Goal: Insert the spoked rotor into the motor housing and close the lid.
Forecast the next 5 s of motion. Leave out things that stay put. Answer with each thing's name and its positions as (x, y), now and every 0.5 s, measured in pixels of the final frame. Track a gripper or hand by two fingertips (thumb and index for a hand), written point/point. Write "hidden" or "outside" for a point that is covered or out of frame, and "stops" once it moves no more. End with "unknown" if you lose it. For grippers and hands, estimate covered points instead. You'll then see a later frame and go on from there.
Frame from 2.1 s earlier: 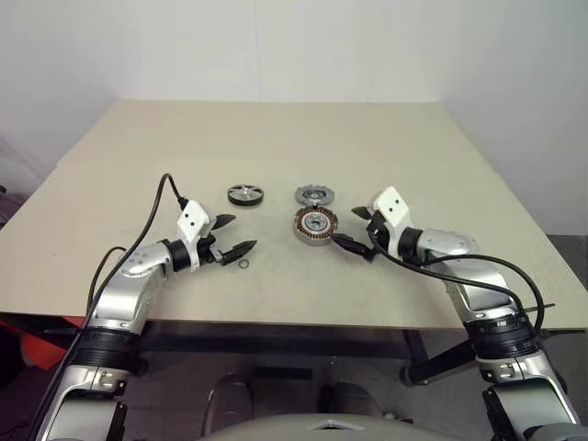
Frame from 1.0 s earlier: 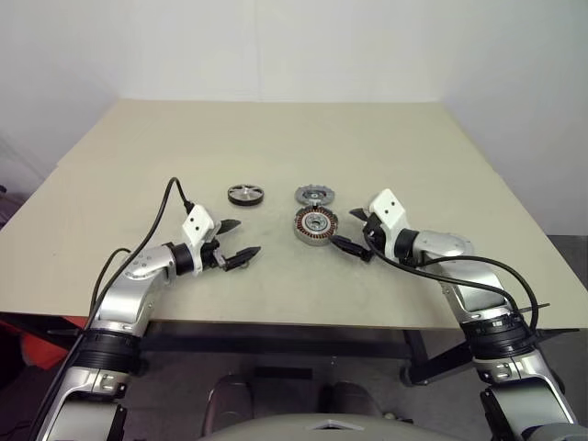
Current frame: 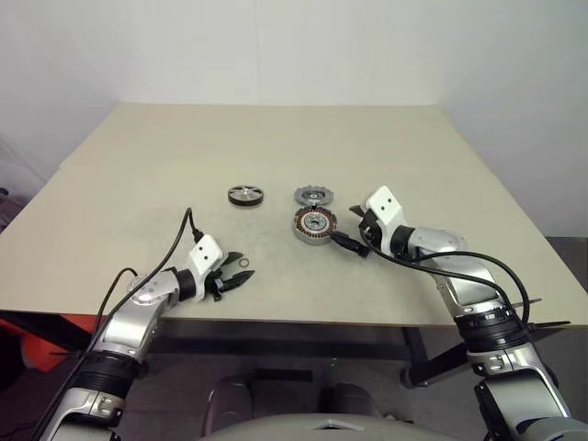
small metal ring washer: (243, 263) (243, 261) (243, 260) (260, 249) (295, 234) (318, 225) (321, 223) stops
left gripper: (244, 255)/(255, 271) (242, 255)/(250, 267) (244, 256)/(249, 263) (260, 245)/(264, 251) (295, 230)/(298, 237) (317, 220)/(320, 228) (320, 219)/(323, 225) (321, 219)/(324, 225) (325, 219)/(327, 226) (314, 199)/(323, 214) (274, 185)/(280, 195)
right gripper: (349, 209)/(328, 232) (351, 205)/(329, 229) (354, 200)/(332, 224) (358, 201)/(335, 224) (365, 208)/(340, 230) (373, 211)/(345, 232) (377, 207)/(347, 227) (378, 207)/(348, 226) (378, 207)/(348, 225) (374, 204)/(345, 222) (365, 200)/(336, 221)

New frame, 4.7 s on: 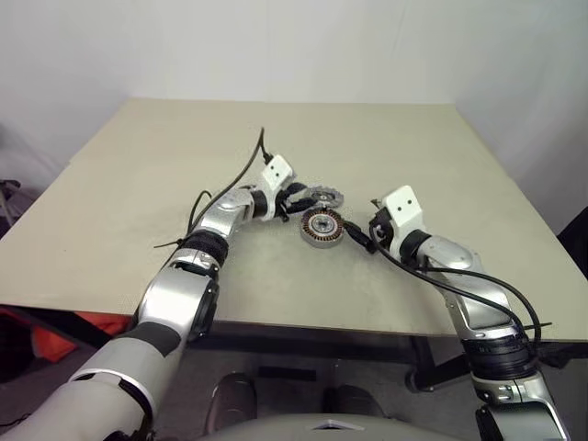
small metal ring washer: (322, 223) (322, 223) (322, 223) (322, 223) (316, 220) (307, 215) (261, 245) (252, 251) (250, 251) (248, 251) (245, 251)
left gripper: (308, 186)/(318, 200) (251, 185)/(256, 192) (239, 190)/(241, 195) (252, 191)/(253, 197) (258, 188)/(259, 194) (263, 186)/(263, 193) (261, 186)/(261, 193) (253, 184)/(255, 191) (253, 201)/(258, 209) (254, 223)/(263, 233) (252, 240)/(263, 251)
right gripper: (371, 201)/(341, 220) (361, 200)/(333, 221) (358, 198)/(331, 221) (359, 197)/(331, 218) (360, 197)/(329, 214) (361, 197)/(327, 210) (361, 197)/(327, 210) (361, 197)/(328, 210) (360, 198)/(330, 215) (358, 199)/(331, 221) (356, 200)/(333, 224)
human hand: outside outside (379, 149)/(360, 142) (344, 193)/(324, 183) (318, 219)/(301, 211) (311, 213)/(303, 214) (266, 246)/(258, 246) (305, 214)/(290, 214) outside outside outside

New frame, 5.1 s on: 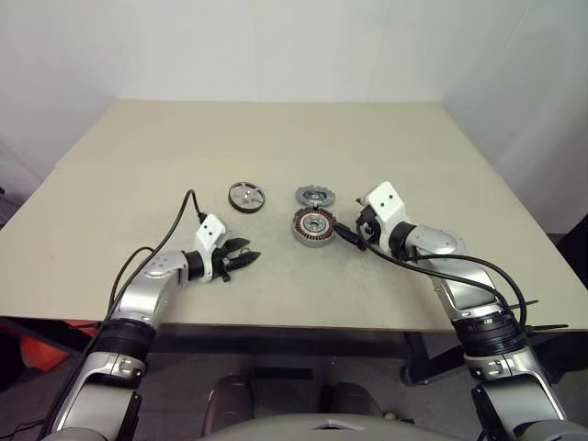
small metal ring washer: (244, 251) (243, 252) (242, 253) (243, 250) (279, 234) (309, 226) (318, 223) stops
left gripper: (251, 242)/(261, 253) (244, 244)/(254, 256) (242, 246)/(247, 253) (242, 245)/(247, 250) (278, 229)/(282, 234) (307, 221)/(311, 228) (316, 218)/(320, 224) (318, 218)/(323, 224) (320, 218)/(325, 225) (304, 193)/(309, 199) (268, 195)/(273, 199)
right gripper: (356, 200)/(333, 224) (355, 200)/(331, 224) (355, 199)/(329, 222) (355, 197)/(329, 221) (362, 215)/(344, 226) (377, 228)/(363, 234) (380, 233)/(367, 238) (378, 234)/(367, 239) (377, 235)/(366, 240) (370, 239)/(361, 242) (347, 222)/(341, 223)

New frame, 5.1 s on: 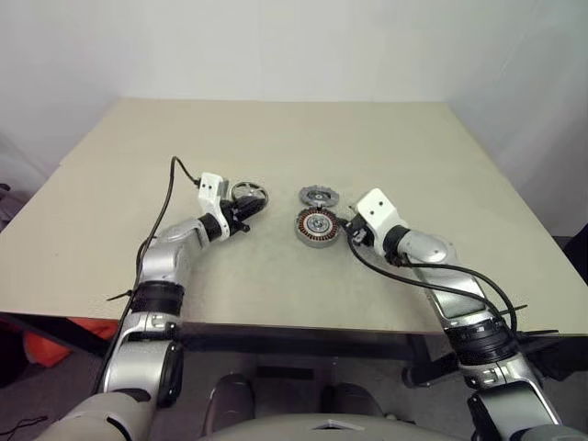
spoked rotor: (250, 196) (249, 196) (249, 196) (247, 196) (247, 196) (250, 195) (254, 194) (267, 195) (301, 205) (328, 218) (323, 218)
left gripper: (260, 197)/(266, 201) (257, 200)/(262, 204) (254, 206)/(259, 209) (253, 209)/(257, 212) (249, 215)/(252, 219) (247, 196)/(248, 202) (253, 193)/(253, 199) (266, 193)/(266, 200) (299, 204)/(298, 210) (325, 218)/(324, 224) (321, 219)/(320, 225)
right gripper: (342, 218)/(336, 219) (323, 215)/(318, 216) (311, 220)/(306, 222) (320, 211)/(316, 213) (343, 197)/(339, 199) (347, 194)/(344, 197) (353, 192)/(349, 195) (363, 195)/(360, 197) (383, 212)/(379, 215) (399, 225)/(395, 229) (395, 218)/(391, 221)

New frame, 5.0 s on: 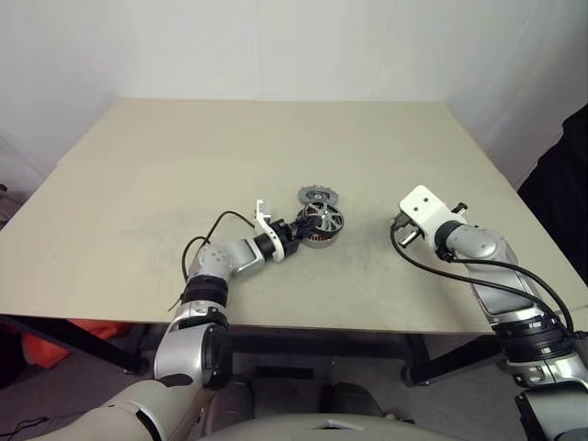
spoked rotor: (323, 218) (322, 216) (321, 216) (317, 221) (314, 225) (315, 225) (314, 225) (314, 224) (316, 225) (311, 224) (308, 221)
left gripper: (321, 219)/(320, 225) (319, 217)/(318, 224) (314, 211)/(317, 221) (299, 207)/(299, 215) (266, 197)/(265, 202) (257, 206)/(258, 211) (263, 208)/(263, 212) (262, 208)/(262, 212) (270, 212)/(270, 216) (283, 224)/(285, 227) (282, 229)/(286, 233)
right gripper: (395, 218)/(391, 221) (393, 217)/(389, 221) (390, 217)/(387, 220) (380, 213)/(377, 216) (340, 198)/(336, 200) (320, 217)/(316, 219) (321, 187)/(317, 191) (322, 204)/(319, 207) (347, 210)/(346, 218) (329, 222)/(331, 230) (322, 223)/(324, 231)

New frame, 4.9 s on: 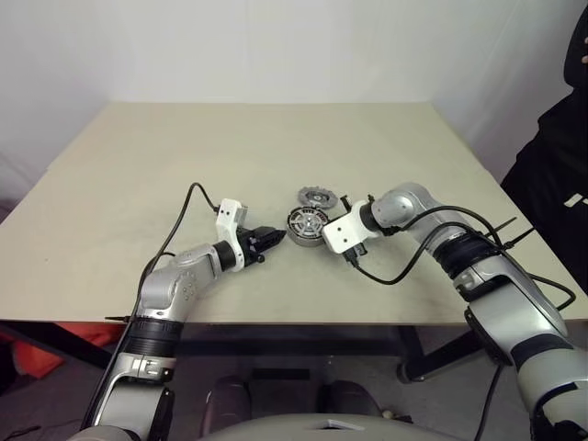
spoked rotor: (309, 222) (306, 213) (306, 201) (278, 223) (267, 230) (273, 232) (275, 231) (275, 231) (275, 231) (273, 231) hidden
motor housing with copper coils: (309, 226) (306, 216) (306, 205) (278, 228) (267, 233) (273, 235) (275, 235) (275, 234) (275, 234) (273, 234) (262, 239)
grey motor lid: (318, 198) (322, 197) (339, 214) (323, 235) (312, 243) (317, 244) (318, 242) (318, 237) (321, 229) (310, 213) (262, 230)
left gripper: (283, 229)/(287, 232) (277, 232)/(282, 235) (263, 237)/(268, 240) (248, 242)/(252, 245) (243, 240)/(248, 243) (251, 235)/(255, 239) (257, 233)/(262, 237) (257, 236)/(262, 241) (257, 237)/(262, 242) (256, 234)/(261, 239) (232, 230)/(238, 232)
right gripper: (323, 223)/(326, 232) (317, 215)/(316, 228) (311, 188)/(300, 219) (276, 212)/(264, 236) (272, 226)/(260, 237) (301, 208)/(299, 210) (323, 251)/(322, 256) (315, 245)/(317, 249) (322, 213)/(325, 220) (300, 198)/(302, 204) (255, 215)/(260, 221)

